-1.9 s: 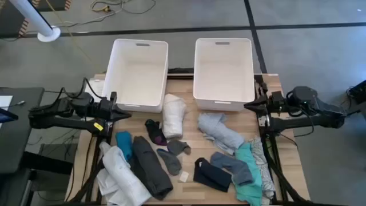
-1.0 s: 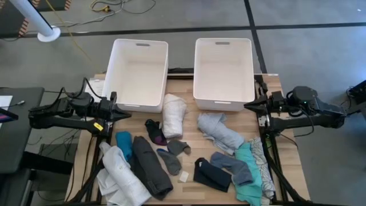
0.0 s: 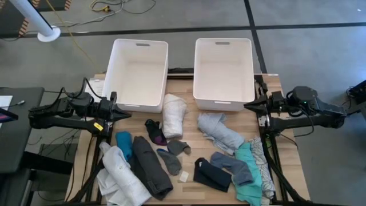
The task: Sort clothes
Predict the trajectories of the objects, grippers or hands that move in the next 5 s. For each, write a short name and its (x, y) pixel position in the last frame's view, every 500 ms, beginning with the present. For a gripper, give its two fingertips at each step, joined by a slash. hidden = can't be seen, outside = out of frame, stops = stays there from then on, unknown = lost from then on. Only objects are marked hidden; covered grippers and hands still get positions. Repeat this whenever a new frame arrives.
robot's right gripper: (243, 107)/(242, 105) (243, 107)/(242, 105) (243, 107)/(242, 105) (243, 107)/(242, 105) (243, 107)/(242, 105) (243, 107)/(242, 105) (243, 107)/(242, 105) (244, 103)/(244, 101) (256, 80)/(256, 77) (244, 66)/(244, 63) (231, 92)/(231, 90)

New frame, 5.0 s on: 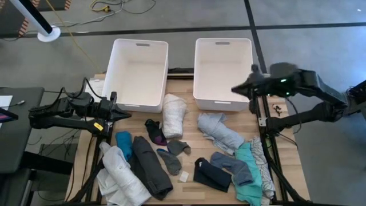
light blue rolled garment: (220, 133) (220, 133) (220, 133) (219, 132) (218, 131) (216, 130) (210, 131) (208, 133) (201, 135) (192, 135) (184, 136)
robot's left gripper: (132, 116)/(132, 116) (132, 116)/(132, 116) (132, 116)/(132, 116) (132, 116)/(132, 116) (132, 116)/(132, 116) (132, 116)/(132, 116) (132, 116)/(132, 116) (132, 116)/(132, 116) (132, 116)/(132, 116) (137, 110)/(137, 110) (155, 108)/(155, 113)
robot's right gripper: (231, 92)/(231, 90) (220, 122)/(220, 118) (210, 127)/(209, 112) (228, 133)/(231, 121) (225, 139)/(231, 129) (217, 139)/(223, 131) (215, 142)/(218, 136) (215, 141)/(216, 138) (208, 142)/(209, 139) (199, 143)/(200, 139) (199, 135)/(199, 131)

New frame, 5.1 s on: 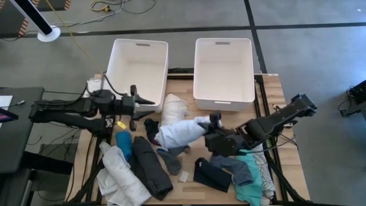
light blue rolled garment: (182, 133) (174, 132) (166, 129) (166, 120) (167, 111) (168, 109) (170, 110) (170, 110) (162, 103) (148, 88) (144, 80)
robot's left gripper: (155, 104)/(155, 111) (158, 100)/(157, 112) (162, 99)/(163, 114) (159, 110)/(159, 126) (165, 108)/(165, 124) (166, 102)/(167, 119) (173, 104)/(174, 121) (175, 111)/(175, 114) (165, 105)/(165, 108) (148, 85)/(149, 88) (140, 75)/(141, 77)
robot's right gripper: (199, 130)/(199, 127) (190, 126)/(189, 122) (181, 121)/(180, 117) (176, 106)/(176, 102) (168, 109)/(168, 107) (170, 114)/(169, 112) (169, 113)/(169, 111) (171, 112)/(169, 105) (177, 108)/(176, 97) (195, 100)/(195, 88) (210, 101)/(212, 90)

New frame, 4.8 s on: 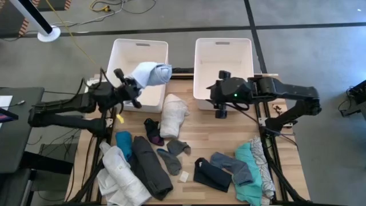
light blue rolled garment: (146, 78) (141, 84) (135, 94) (136, 98) (138, 97) stops
robot's left gripper: (144, 77)/(146, 79) (139, 79)/(140, 81) (140, 91)/(140, 93) (142, 97)/(142, 101) (144, 92)/(144, 97) (141, 86)/(142, 95) (137, 76)/(139, 86) (125, 104)/(124, 114) (120, 126)/(116, 135) (126, 149)/(118, 157) (125, 161)/(116, 169)
robot's right gripper: (206, 100)/(207, 89) (213, 104)/(214, 93) (213, 109)/(214, 97) (213, 109)/(214, 98) (213, 109)/(214, 98) (213, 109)/(214, 98) (213, 109)/(214, 98) (212, 109)/(213, 98) (209, 108)/(211, 98) (204, 110)/(206, 100) (197, 114)/(200, 104)

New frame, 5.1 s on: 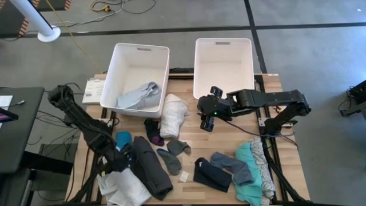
white rolled towel: (121, 178) (121, 178) (121, 179) (124, 169) (127, 159) (137, 148) (146, 139) (162, 139) (168, 137) (167, 135) (166, 132)
teal rolled cloth: (124, 145) (124, 145) (124, 145) (126, 141) (128, 138) stops
robot's left gripper: (126, 163)/(117, 170) (128, 169)/(117, 178) (127, 171)/(120, 177) (129, 166)/(124, 170) (131, 156)/(127, 161) (140, 138)/(139, 143) (143, 125)/(142, 132) (161, 125)/(159, 131) (171, 120)/(170, 127) (178, 129)/(176, 135) (179, 126)/(175, 136)
robot's right gripper: (197, 114)/(200, 105) (195, 118)/(198, 108) (195, 121)/(198, 111) (196, 123)/(198, 112) (191, 125)/(193, 114) (184, 132)/(185, 120) (173, 135)/(173, 122) (167, 142)/(167, 129) (167, 145)/(166, 132) (166, 146)/(166, 134) (166, 138)/(166, 137)

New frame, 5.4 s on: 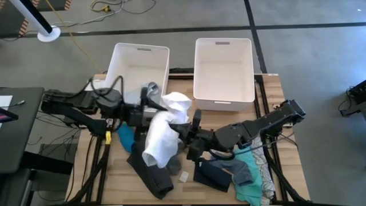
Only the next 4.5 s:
white rolled towel: (165, 130) (179, 104) (192, 77) (205, 60) (218, 59) (223, 64) (222, 69) (222, 73) (223, 78) (222, 82)
robot's left gripper: (167, 110)/(165, 123) (152, 101)/(151, 114) (151, 106)/(149, 119) (154, 114)/(151, 125) stops
robot's right gripper: (169, 130)/(169, 130) (178, 108)/(178, 107) (199, 75)/(199, 74) (207, 58)/(208, 57) (218, 59)/(218, 58) (222, 63)/(222, 63) (219, 69)/(220, 68) (217, 73)/(218, 71) (211, 72)/(215, 67) (206, 69)/(211, 62)

